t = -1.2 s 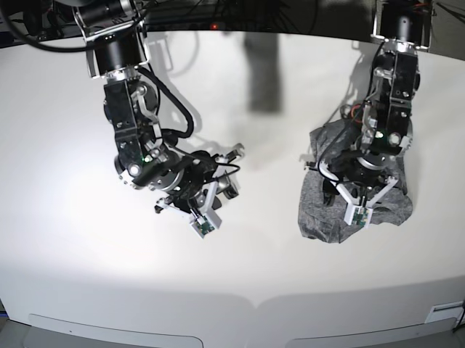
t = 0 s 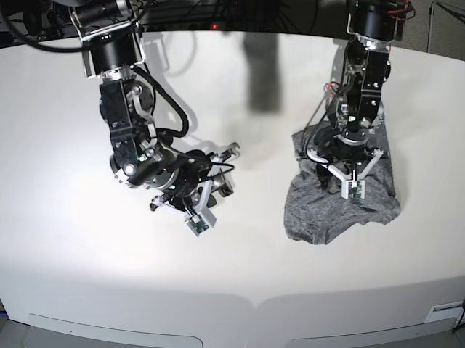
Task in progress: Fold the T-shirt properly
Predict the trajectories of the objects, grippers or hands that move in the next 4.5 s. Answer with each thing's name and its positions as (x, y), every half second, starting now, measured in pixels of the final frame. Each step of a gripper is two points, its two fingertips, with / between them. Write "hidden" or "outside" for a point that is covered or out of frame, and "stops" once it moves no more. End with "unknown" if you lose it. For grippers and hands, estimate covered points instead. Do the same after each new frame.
gray T-shirt: (343, 180) (318, 157) (311, 145) (304, 134) stops
robot's left gripper: (323, 170)/(306, 168) (305, 144)/(287, 141) (305, 144)/(286, 139) (371, 175)/(352, 166) (410, 136)/(397, 130) (460, 93)/(448, 88) (464, 25)/(455, 19) outside outside outside
robot's right gripper: (247, 196)/(234, 207) (203, 227)/(189, 237) (188, 239)/(174, 247) (185, 233)/(171, 242) (136, 155)/(120, 164) (103, 56)/(87, 66) outside outside outside outside

